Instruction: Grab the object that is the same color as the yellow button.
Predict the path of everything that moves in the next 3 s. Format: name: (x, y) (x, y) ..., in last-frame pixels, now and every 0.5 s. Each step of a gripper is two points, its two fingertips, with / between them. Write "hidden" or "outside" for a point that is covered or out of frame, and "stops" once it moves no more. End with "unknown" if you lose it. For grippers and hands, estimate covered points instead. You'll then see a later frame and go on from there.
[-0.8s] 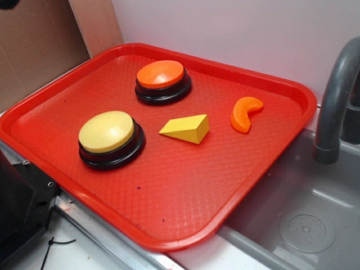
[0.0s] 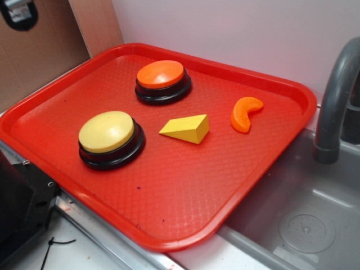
yellow cheese wedge: (188, 128) (188, 128) (188, 128) (188, 128) (179, 119) (168, 107) (162, 100)
robot's right gripper: (22, 0)/(36, 21) (105, 21)/(100, 53) (170, 58)/(159, 90) (196, 103)/(185, 134) (204, 120)/(193, 146) (203, 122)/(193, 145) (144, 66)/(148, 81)

